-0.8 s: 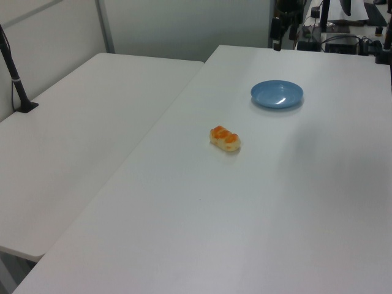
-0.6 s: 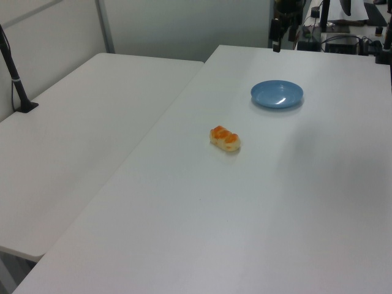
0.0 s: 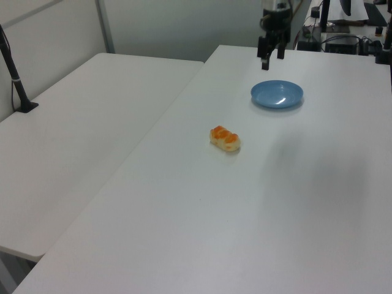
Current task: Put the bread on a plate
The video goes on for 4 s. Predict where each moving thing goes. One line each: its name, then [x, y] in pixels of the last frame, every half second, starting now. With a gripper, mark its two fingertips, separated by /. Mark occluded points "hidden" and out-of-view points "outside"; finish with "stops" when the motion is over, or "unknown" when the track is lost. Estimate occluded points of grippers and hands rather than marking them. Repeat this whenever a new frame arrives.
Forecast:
bread roll with orange topping: [225, 139] [225, 139] [225, 139] [222, 138] [242, 101] [262, 84] [273, 90] [276, 95] [276, 95]
gripper: [279, 61]/[264, 72] [244, 104]/[225, 113] [237, 129]/[219, 139] [231, 142]/[222, 147] [244, 103]/[239, 106] [272, 79]/[268, 83] [280, 90]/[273, 97] [282, 71]/[270, 83] [290, 37]/[278, 47]

